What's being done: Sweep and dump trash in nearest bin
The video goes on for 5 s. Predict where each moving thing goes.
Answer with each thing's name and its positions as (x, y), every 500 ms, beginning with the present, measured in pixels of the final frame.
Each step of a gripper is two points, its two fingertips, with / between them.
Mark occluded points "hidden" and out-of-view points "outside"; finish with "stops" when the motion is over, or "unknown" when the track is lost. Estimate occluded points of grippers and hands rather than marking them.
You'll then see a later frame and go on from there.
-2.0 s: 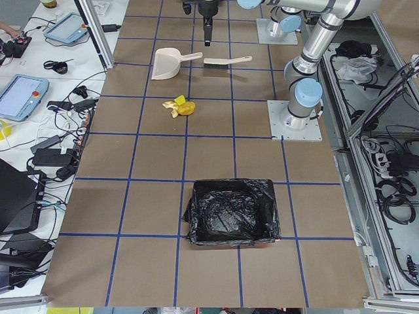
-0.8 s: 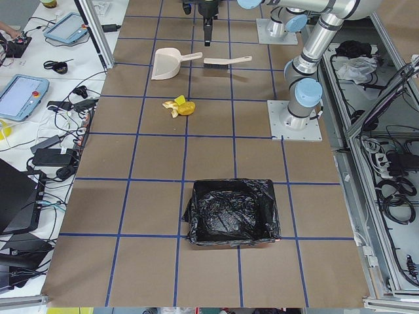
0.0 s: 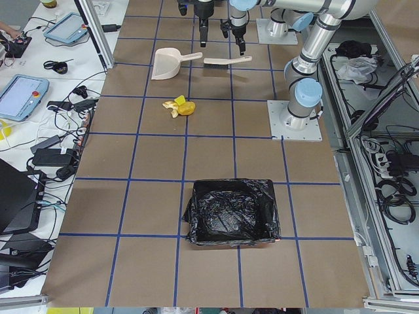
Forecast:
beige dustpan: (170, 63) (170, 63) (170, 63) (170, 63) (170, 63) (170, 63) (170, 63) (170, 60) (165, 55) (155, 56) (146, 75)
beige hand brush: (224, 62) (224, 62) (224, 62) (224, 63) (224, 63) (225, 63) (225, 63) (225, 63) (225, 63) (221, 62) (213, 60)
robot's left gripper: (203, 47)/(202, 33) (196, 45)/(196, 31) (189, 46)/(190, 32) (183, 51)/(186, 39) (183, 55)/(186, 43) (186, 58)/(189, 47) (189, 61)/(192, 50) (191, 60)/(192, 55) (190, 57)/(191, 53) (176, 56)/(178, 52) (165, 80)/(169, 76)
robot's right gripper: (240, 55)/(237, 45) (243, 62)/(240, 53) (243, 63)/(241, 54) (243, 64)/(242, 55) (243, 64)/(243, 59) (244, 64)/(244, 61) (244, 64)/(244, 61) (245, 64)/(245, 61) (245, 65)/(245, 62) (242, 65)/(242, 62) (233, 63)/(233, 61)

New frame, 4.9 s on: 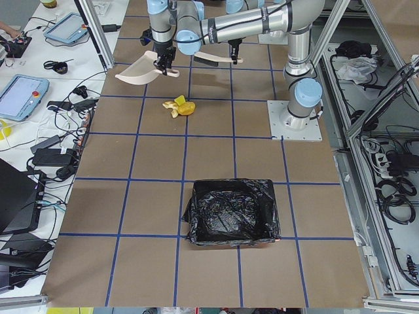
beige dustpan: (143, 69) (156, 97) (170, 125) (174, 135) (174, 139) (175, 143) stops
beige hand brush: (214, 60) (208, 63) (201, 67) (200, 74) (201, 83) (202, 93) (202, 100) (201, 108) (199, 112) (198, 104) (192, 96)
orange-yellow potato-like lump: (186, 109) (186, 109) (186, 109) hidden hidden hidden hidden hidden (182, 135) hidden hidden
robot's left gripper: (166, 73)/(169, 69) (170, 114)/(176, 110) (175, 146)/(182, 144) (171, 158)/(178, 158) (169, 162)/(176, 162) stops
robot's right gripper: (234, 64)/(235, 61) (227, 65)/(228, 62) (217, 73)/(219, 70) (214, 87)/(218, 84) (215, 99)/(219, 97) (215, 110)/(219, 107) (218, 112)/(221, 109) (220, 115)/(221, 112) (222, 122)/(222, 119) (224, 116)/(224, 113) (215, 98)/(216, 95)

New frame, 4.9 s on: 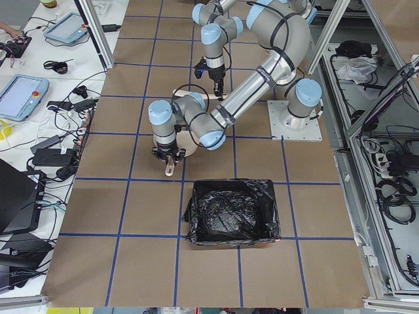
beige hand brush: (196, 97) (177, 91) (164, 89) (166, 97) (173, 103) (184, 108) (193, 113) (193, 113) (193, 114) stops
robot's right gripper: (219, 101)/(220, 97) (196, 89)/(197, 86) (183, 94)/(184, 91) (188, 98)/(189, 95) (195, 100)/(195, 98) (217, 117)/(217, 115) (218, 114)/(217, 112) (217, 113)/(217, 111) (215, 116)/(215, 114) (212, 120)/(212, 119) (217, 119)/(217, 117)

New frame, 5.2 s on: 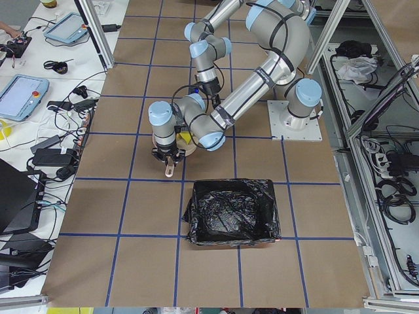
beige dustpan: (174, 144) (174, 144) (172, 143) (172, 142) (173, 141) (179, 147) (197, 172) (215, 195) (232, 216) (238, 221) (238, 217)
beige hand brush: (196, 114) (198, 113) (196, 109) (194, 95) (196, 74) (200, 58) (208, 60) (212, 62) stops
yellow sponge piece: (185, 137) (187, 137) (187, 136) (186, 135) hidden hidden (213, 177) (221, 187) (237, 204) (239, 211) (232, 209)
orange-yellow potato-like lump: hidden hidden hidden hidden hidden (169, 149) (192, 175) (211, 197) (227, 216) (229, 217) (220, 205)
pale croissant piece: hidden hidden hidden hidden hidden (164, 138) (184, 162) (202, 184) (219, 204) (223, 211) (218, 210)
robot's left gripper: (168, 164)/(175, 165) (168, 165)/(175, 165) (167, 164)/(174, 165) (166, 160)/(173, 160) (168, 158)/(175, 158) (180, 171)/(188, 170) (209, 198)/(218, 195) (238, 224)/(247, 221) (255, 242)/(265, 238) (263, 252)/(272, 247) (252, 241)/(262, 237)
robot's right gripper: (220, 119)/(220, 117) (224, 119)/(224, 117) (218, 114)/(218, 112) (202, 94)/(203, 91) (207, 68)/(207, 65) (222, 58)/(222, 55) (230, 60)/(230, 56) stops

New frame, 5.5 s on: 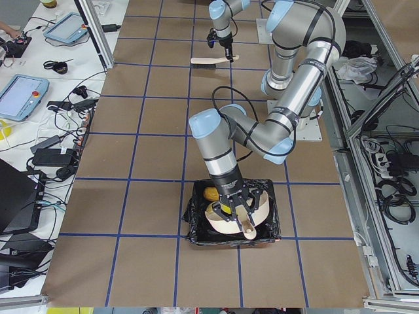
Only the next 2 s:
beige dustpan: (238, 214) (232, 209) (225, 205) (226, 202) (228, 200)
yellow sponge piece: (227, 208) (223, 202) (219, 195) hidden hidden
robot's left gripper: (242, 229)/(252, 225) (228, 212)/(239, 208) (222, 205)/(233, 201) (221, 198)/(232, 195) (224, 199)/(235, 196)
robot's right gripper: (231, 62)/(231, 58) (229, 64)/(229, 56) (226, 63)/(227, 55) (214, 44)/(215, 36) (220, 18)/(221, 10)

